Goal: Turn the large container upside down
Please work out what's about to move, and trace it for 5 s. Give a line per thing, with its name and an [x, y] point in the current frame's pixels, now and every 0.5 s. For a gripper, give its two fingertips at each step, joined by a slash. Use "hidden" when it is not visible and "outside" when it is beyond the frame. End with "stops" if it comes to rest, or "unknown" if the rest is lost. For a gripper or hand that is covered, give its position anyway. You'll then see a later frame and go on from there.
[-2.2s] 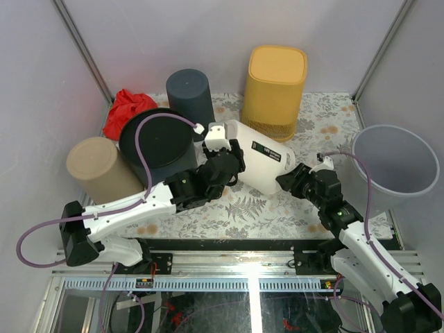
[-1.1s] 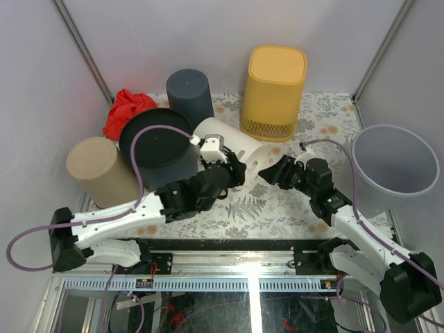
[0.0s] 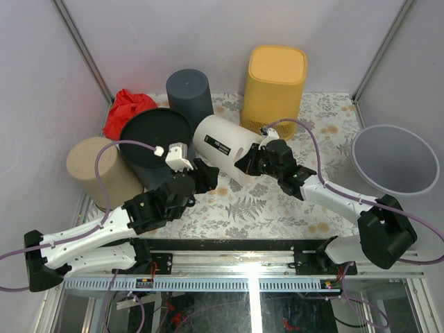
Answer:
white bin with black label: [227, 148] [235, 160] [244, 172] [249, 178] [253, 179] [257, 180] [259, 178] [261, 176] [263, 174] [259, 170] [257, 170]
robot's left gripper: [205, 170]/[217, 168] [206, 171]/[219, 169] [205, 177]/[220, 174] [204, 177]/[219, 174] [212, 171]/[226, 168] [215, 166]/[229, 163] [214, 160]/[228, 157] [222, 161]/[236, 159] [222, 166]/[235, 166] [226, 171]/[239, 171] [222, 170]/[235, 169]
robot's right gripper: [237, 163]/[237, 163] [248, 166]/[248, 166] [258, 193]/[258, 193] [259, 200]/[259, 200] [264, 204]/[267, 202] [269, 204]/[274, 203] [273, 204]/[278, 203] [276, 202]/[281, 201] [282, 189]/[288, 189] [275, 177]/[286, 177] [280, 176]/[293, 176]

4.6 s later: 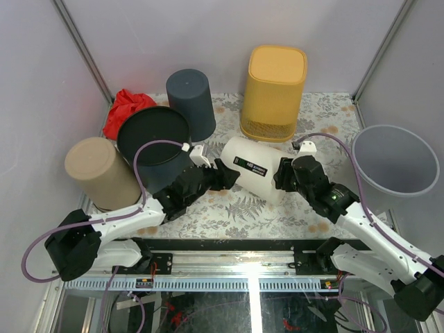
white bin with black label: [257, 169] [257, 171] [255, 172] [261, 174] [263, 174] [263, 175] [262, 176] [257, 176] [254, 174] [255, 169] [248, 170]
robot's left gripper: [226, 171]/[238, 171] [221, 170]/[235, 169] [220, 166]/[234, 165] [218, 165]/[232, 163] [224, 165]/[237, 165] [228, 168]/[241, 168] [227, 166]/[239, 165] [222, 163]/[235, 163] [219, 163]/[233, 162] [224, 159]/[237, 159] [229, 155]/[243, 156]
robot's right gripper: [275, 176]/[286, 175] [281, 177]/[294, 177] [275, 180]/[286, 180] [283, 182]/[293, 183] [288, 181]/[298, 182] [289, 182]/[298, 184] [286, 179]/[293, 180] [280, 179]/[288, 180] [274, 181]/[283, 182] [273, 184]/[281, 186] [267, 183]/[274, 186]

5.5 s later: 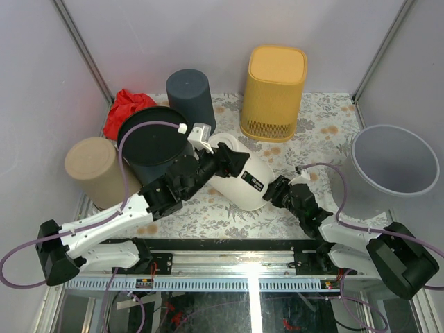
white bin with black label: [241, 172] [244, 173] [246, 174] [247, 175] [249, 176] [250, 176] [250, 176] [250, 176] [250, 176] [251, 175] [256, 176]
robot's left gripper: [234, 152]/[249, 154] [236, 150]/[252, 152] [237, 150]/[252, 153] [237, 149]/[253, 152] [238, 149]/[254, 151] [238, 148]/[254, 150] [235, 147]/[252, 149] [233, 146]/[250, 148] [233, 147]/[250, 148] [239, 146]/[256, 147] [234, 145]/[252, 146]
robot's right gripper: [258, 187]/[267, 191] [264, 187]/[274, 191] [265, 188]/[274, 192] [266, 188]/[275, 192] [268, 190]/[278, 194] [269, 190]/[279, 194] [269, 189]/[279, 192] [270, 187]/[279, 190] [268, 189]/[278, 192] [267, 190]/[278, 193] [272, 187]/[282, 189]

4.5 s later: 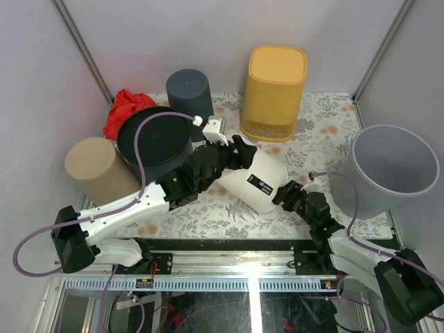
white bin with black label: [251, 175] [257, 176] [258, 175] [258, 174] [255, 174] [253, 175] [253, 174] [251, 170] [250, 165] [250, 165] [252, 170]
robot's left gripper: [239, 146]/[256, 147] [235, 145]/[252, 146] [236, 146]/[253, 147] [235, 149]/[252, 150] [227, 155]/[244, 155] [221, 159]/[238, 159] [220, 159]/[236, 157] [216, 158]/[233, 156] [214, 158]/[231, 157] [214, 160]/[231, 159] [216, 162]/[233, 161]
robot's right gripper: [268, 189]/[278, 193] [272, 187]/[282, 190] [269, 190]/[278, 192] [274, 189]/[281, 191] [277, 187]/[287, 188] [278, 183]/[288, 183] [279, 179]/[289, 178] [276, 174]/[288, 173] [275, 174]/[286, 173] [275, 174]/[287, 172] [276, 179]/[289, 178]

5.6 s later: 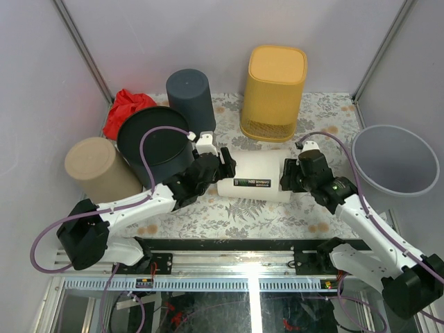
robot's left gripper: [217, 162]/[234, 161] [218, 162]/[234, 161] [218, 162]/[234, 161] [213, 162]/[229, 160] [218, 173]/[233, 172] [220, 173]/[235, 172] [220, 171]/[235, 169] [217, 165]/[232, 162] [222, 167]/[235, 165] stops
robot's right gripper: [281, 181]/[294, 181] [286, 183]/[296, 183] [287, 185]/[293, 184] [287, 183]/[293, 183] [287, 184]/[296, 184] [285, 179]/[297, 180] [282, 176]/[295, 177] [283, 172]/[298, 173] [281, 165]/[296, 167] stops

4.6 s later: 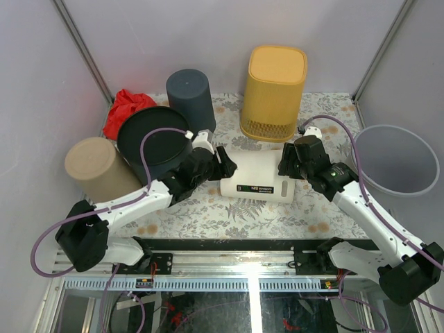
white bin with black label: [257, 176] [256, 175] [253, 174] [250, 172] [248, 163] [250, 161] [254, 159] [258, 159] stops
robot's left gripper: [223, 167]/[236, 165] [222, 165]/[236, 164] [220, 159]/[234, 158] [218, 153]/[233, 152] [220, 145]/[235, 144] [224, 144]/[239, 143] [233, 141]/[248, 141] [246, 141]/[261, 142] [261, 151]/[277, 154] [256, 151]/[273, 154] [214, 165]/[230, 168]
robot's right gripper: [279, 166]/[294, 168] [278, 168]/[293, 169] [277, 167]/[291, 168] [274, 169]/[289, 170] [272, 174]/[287, 174] [269, 180]/[283, 180] [268, 185]/[281, 185] [266, 189]/[279, 189] [264, 181]/[276, 182] [265, 182]/[277, 182] [262, 176]/[276, 175]

